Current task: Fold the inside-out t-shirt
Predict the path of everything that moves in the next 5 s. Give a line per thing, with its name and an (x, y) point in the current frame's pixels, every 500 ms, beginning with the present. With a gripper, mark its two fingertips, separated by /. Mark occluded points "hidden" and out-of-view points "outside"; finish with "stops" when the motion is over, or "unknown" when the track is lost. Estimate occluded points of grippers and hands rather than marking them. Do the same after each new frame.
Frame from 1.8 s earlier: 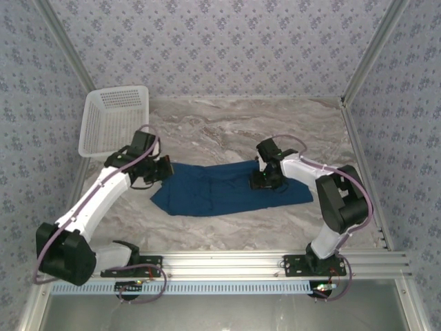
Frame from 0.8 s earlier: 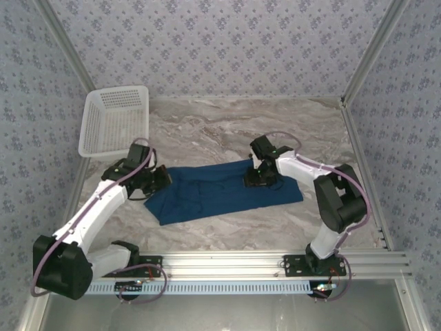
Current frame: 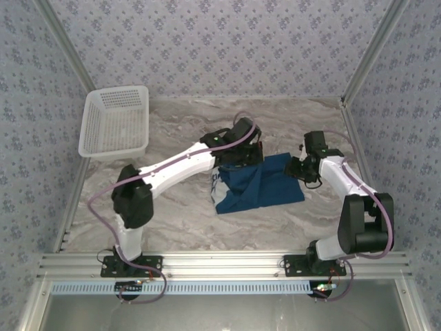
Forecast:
blue t-shirt: (257, 183) (271, 180) (278, 179) (280, 179) (281, 179) (281, 179) (281, 179) (271, 182) (239, 194) (236, 195) (234, 196)
robot's left gripper: (260, 158)/(260, 158) (276, 155)/(276, 155) (285, 148)/(285, 148) (292, 151)/(292, 151) (301, 162)/(306, 162) (290, 166)/(306, 170) (251, 161)/(265, 163) (242, 175)/(256, 176) (195, 202)/(210, 202) (209, 167)/(223, 168) (227, 169)/(238, 171)
robot's right gripper: (287, 173)/(297, 176) (291, 180)/(300, 184) (289, 181)/(297, 185) (291, 180)/(299, 184) (313, 168)/(321, 174) (321, 168)/(331, 175) (305, 167)/(315, 173) (289, 171)/(298, 176) (257, 177)/(269, 177) (236, 194)/(248, 191) (231, 196)/(242, 194)

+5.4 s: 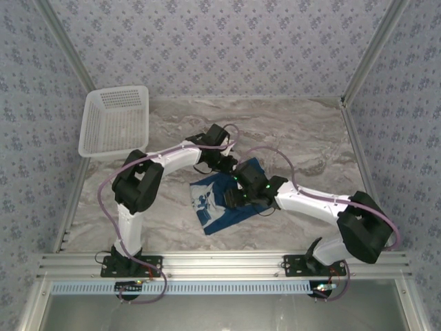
blue t-shirt: (234, 196) (234, 195) (235, 192) (236, 192) (237, 191) (239, 192) (243, 192) stops
robot's left gripper: (231, 170)/(237, 171) (237, 169)/(237, 169) (241, 160)/(241, 160) (236, 155)/(245, 154) (235, 156)/(244, 155) (234, 158)/(243, 157) (230, 157)/(239, 157) (216, 172)/(226, 172) (220, 185)/(231, 186) (217, 194)/(228, 194) (217, 194)/(227, 194)
robot's right gripper: (229, 198)/(240, 196) (243, 194)/(244, 194) (260, 200)/(266, 200) (263, 189)/(273, 192) (258, 186)/(267, 190) (258, 183)/(261, 184) (280, 203)/(284, 206) (271, 183)/(283, 187) (282, 194)/(283, 194) (277, 191)/(287, 193) (274, 194)/(274, 195)

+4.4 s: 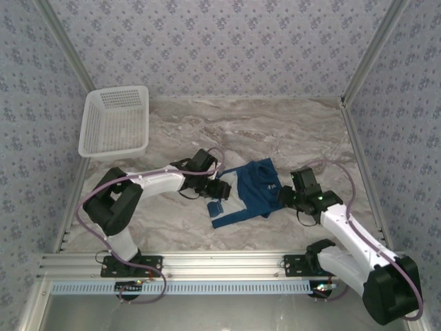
robot's left gripper: (217, 194)/(228, 195) (217, 194)/(228, 195) (215, 196)/(225, 197) (215, 196)/(225, 197) (215, 196)/(225, 197) (215, 196)/(225, 197) (215, 196)/(226, 197) (219, 184)/(231, 185) (210, 193)/(220, 195) (206, 191)/(218, 193) (209, 158)/(216, 157)
robot's right gripper: (281, 196)/(289, 198) (271, 193)/(273, 193) (289, 202)/(290, 203) (280, 181)/(290, 184) (255, 168)/(263, 169) (265, 153)/(266, 154) (274, 149)/(282, 151) (273, 189)/(281, 193) (267, 176)/(274, 178) (250, 146)/(259, 147) (264, 165)/(271, 168)

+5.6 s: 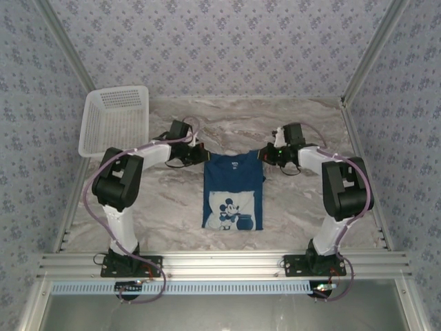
blue t-shirt: (233, 191) (233, 185) (233, 185) (233, 185) (233, 185) (233, 185) (233, 185) (232, 185) (230, 163) (226, 134) (229, 153)
robot's left gripper: (209, 159)/(209, 159) (206, 153)/(207, 152) (193, 153)/(203, 150) (209, 156)/(218, 154) (201, 151)/(213, 148) (201, 155)/(213, 152) (211, 160)/(218, 157) (214, 160)/(216, 159) (213, 154)/(213, 154) (204, 105)/(205, 105) (210, 149)/(211, 148)
robot's right gripper: (259, 157)/(259, 157) (263, 156)/(264, 157) (263, 149)/(269, 151) (253, 160)/(259, 161) (259, 156)/(267, 158) (255, 154)/(267, 158) (250, 157)/(258, 160) (243, 161)/(247, 163) (245, 157)/(246, 158) (240, 104)/(241, 104) (243, 148)/(244, 148)

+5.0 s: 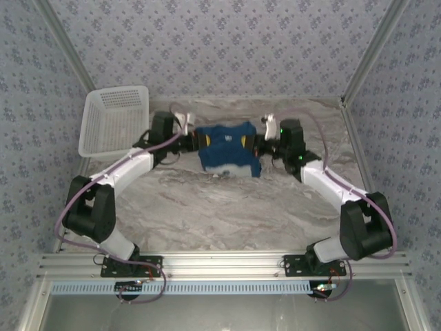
blue t-shirt: (229, 150) (238, 183) (241, 182) (242, 181) (242, 181) (242, 181) (243, 180) (250, 155) (282, 128) (291, 125) (291, 126)
robot's left gripper: (208, 140)/(209, 140) (223, 176)/(224, 176) (217, 174)/(222, 173) (199, 171)/(213, 168) (218, 167)/(230, 166) (225, 165)/(236, 163) (214, 152)/(227, 148) (189, 158)/(204, 154) (182, 161)/(198, 158) (176, 162)/(193, 160) (123, 161)/(148, 153)
robot's right gripper: (243, 139)/(244, 139) (253, 178)/(254, 179) (258, 176)/(262, 177) (262, 174)/(276, 177) (257, 182)/(270, 186) (256, 183)/(268, 187) (260, 183)/(266, 185) (263, 159)/(264, 159) (306, 122)/(307, 122) (304, 123)/(318, 123) (293, 150)/(318, 153)

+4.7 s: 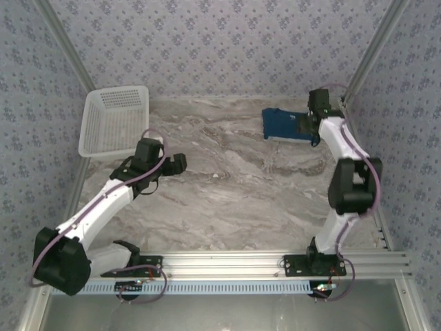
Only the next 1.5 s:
robot's left gripper: (158, 163)/(181, 159) (115, 166)/(140, 160) (125, 159)/(148, 157) (125, 158)/(148, 156)
robot's right gripper: (302, 128)/(320, 129) (293, 166)/(318, 169) (300, 158)/(323, 162) (296, 157)/(319, 159)

